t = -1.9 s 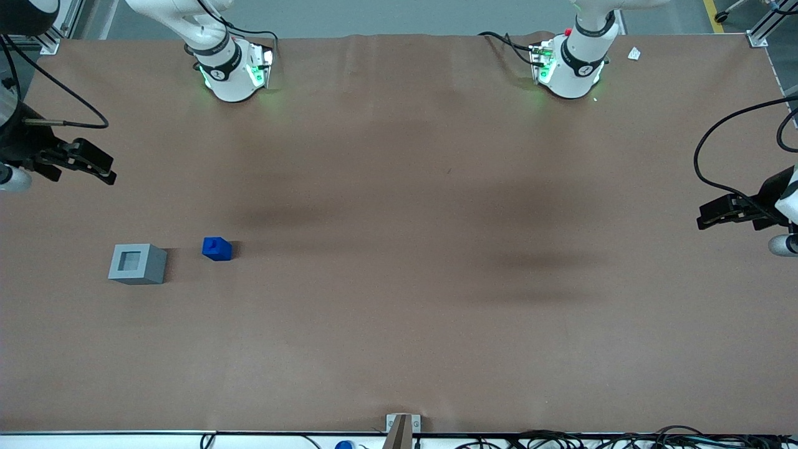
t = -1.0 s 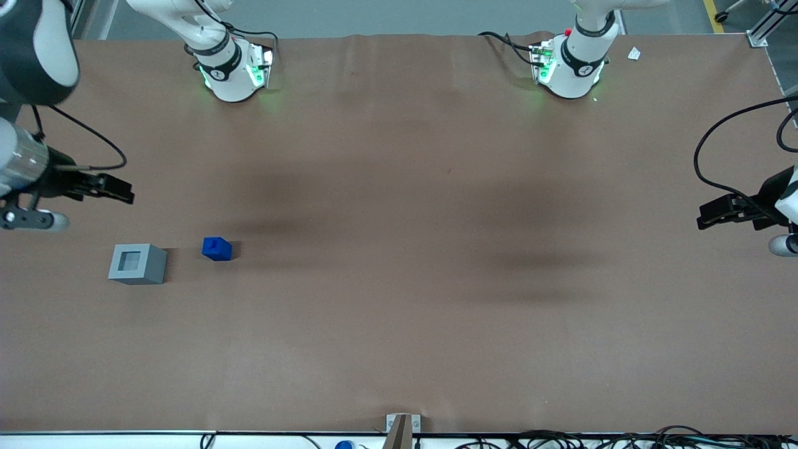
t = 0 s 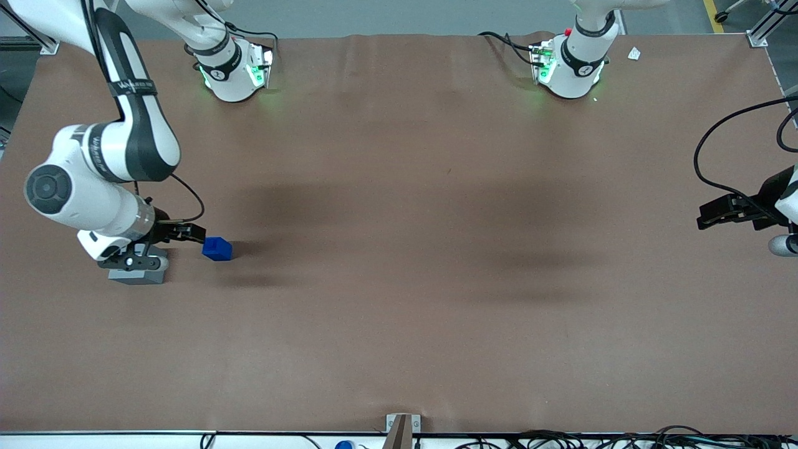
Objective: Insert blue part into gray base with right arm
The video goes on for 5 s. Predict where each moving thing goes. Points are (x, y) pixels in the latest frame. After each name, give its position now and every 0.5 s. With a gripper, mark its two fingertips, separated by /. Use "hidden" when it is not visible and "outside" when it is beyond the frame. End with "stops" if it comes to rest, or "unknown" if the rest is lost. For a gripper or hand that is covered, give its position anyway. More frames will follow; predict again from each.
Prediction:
blue part: (217, 248) (217, 248) (217, 248) (219, 249) (211, 253) (170, 258) (136, 263) (127, 263) (124, 261) stops
gripper: (171, 239)/(203, 240) (193, 244)/(220, 244) (199, 245)/(223, 245) (204, 249)/(225, 249) (199, 252)/(216, 253) (154, 257)/(172, 260) (118, 263)/(137, 266) (110, 263)/(128, 264) (107, 262)/(125, 262) stops

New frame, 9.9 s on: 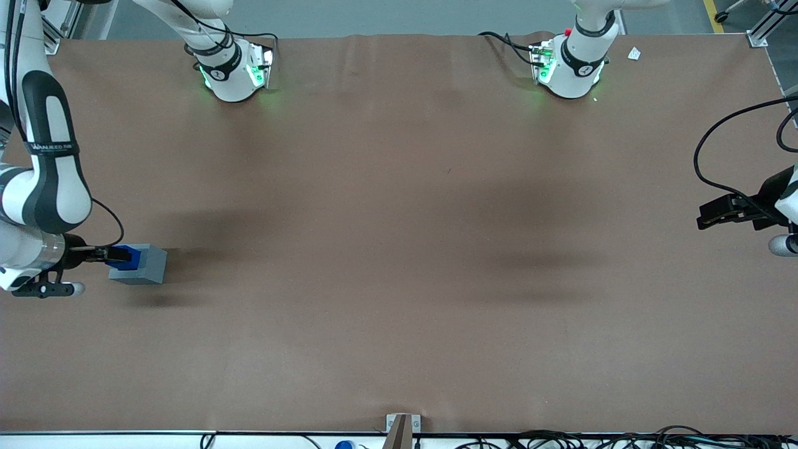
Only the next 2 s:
gripper: (94, 258)/(129, 258) (69, 244)/(109, 241) (66, 223)/(110, 226) (58, 169)/(105, 170) (49, 136)/(98, 137)

